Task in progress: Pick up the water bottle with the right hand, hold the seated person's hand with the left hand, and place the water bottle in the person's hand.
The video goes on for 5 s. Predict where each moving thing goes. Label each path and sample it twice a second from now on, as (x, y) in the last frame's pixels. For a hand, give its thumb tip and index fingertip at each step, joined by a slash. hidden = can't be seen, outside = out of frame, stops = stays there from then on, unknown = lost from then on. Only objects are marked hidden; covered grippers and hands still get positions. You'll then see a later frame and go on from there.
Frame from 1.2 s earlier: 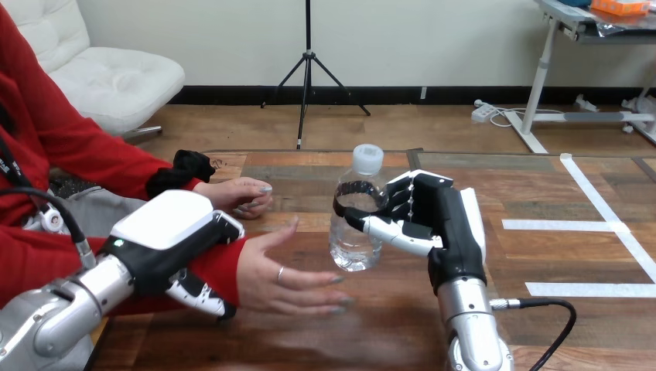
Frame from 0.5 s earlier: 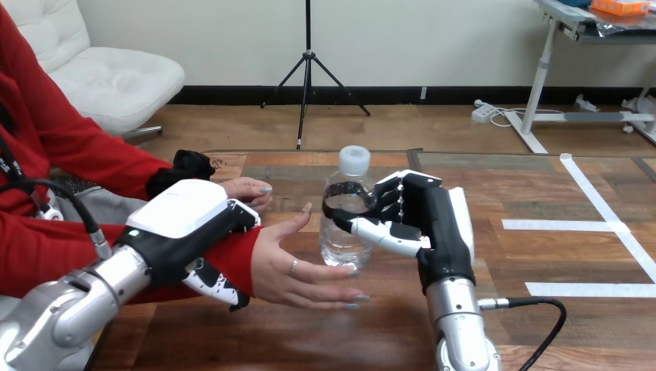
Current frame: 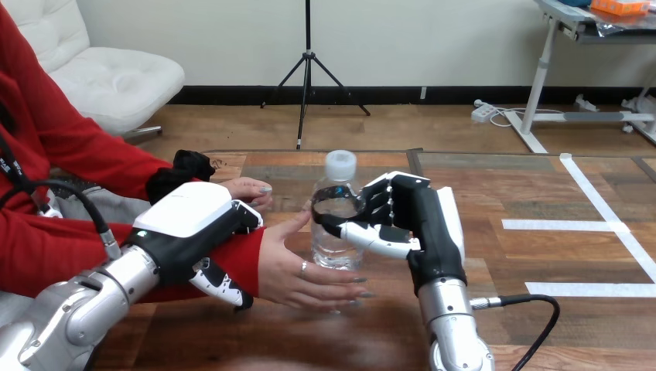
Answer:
clear water bottle: (337, 214) (331, 223) (330, 236) (330, 244) (330, 244) (331, 242) (332, 240) (332, 237) (333, 208) (338, 191) (330, 206)
left robot hand: (248, 303)/(261, 223) (252, 302)/(265, 224) (255, 304)/(271, 230) (259, 305)/(276, 233) (262, 305)/(280, 234) (263, 303)/(282, 232) (264, 301)/(286, 231) (268, 300)/(292, 229) (281, 285)/(306, 204) (312, 257)/(323, 149) (330, 236)/(340, 103)
right robot hand: (320, 219)/(344, 203) (312, 231)/(338, 210) (310, 245)/(338, 225) (308, 254)/(337, 234) (308, 253)/(338, 234) (308, 251)/(339, 232) (310, 249)/(340, 231) (312, 248)/(345, 226) (323, 232)/(357, 194) (327, 216)/(373, 162) (335, 203)/(396, 141)
human hand (person's right, with ring) on the left: (312, 209)/(366, 279) (317, 220)/(368, 263) (319, 234)/(365, 276) (321, 242)/(364, 285) (321, 242)/(364, 285) (323, 240)/(365, 284) (324, 238)/(365, 282) (325, 235)/(365, 278) (322, 215)/(367, 256) (319, 201)/(357, 239) (309, 209)/(339, 247)

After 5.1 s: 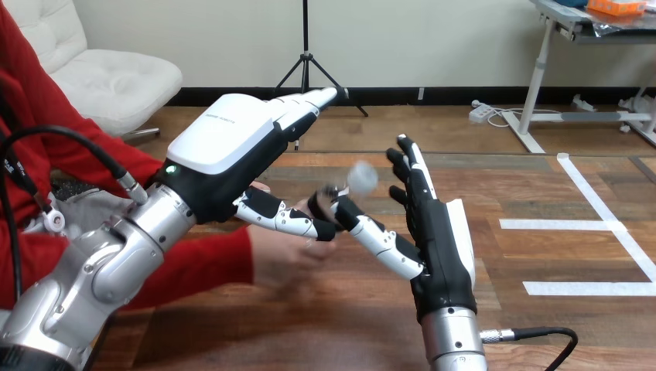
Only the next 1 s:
clear water bottle: (328, 209) (291, 217) (262, 218)
left robot hand: (333, 232)/(343, 93) (334, 253)/(336, 107) (335, 272)/(332, 126)
right robot hand: (336, 201)/(401, 137) (352, 196)/(414, 136) (367, 195)/(426, 138)
human hand (person's right, with ring) on the left: (306, 210)/(335, 248) (268, 224)/(286, 258) (243, 237)/(260, 263)

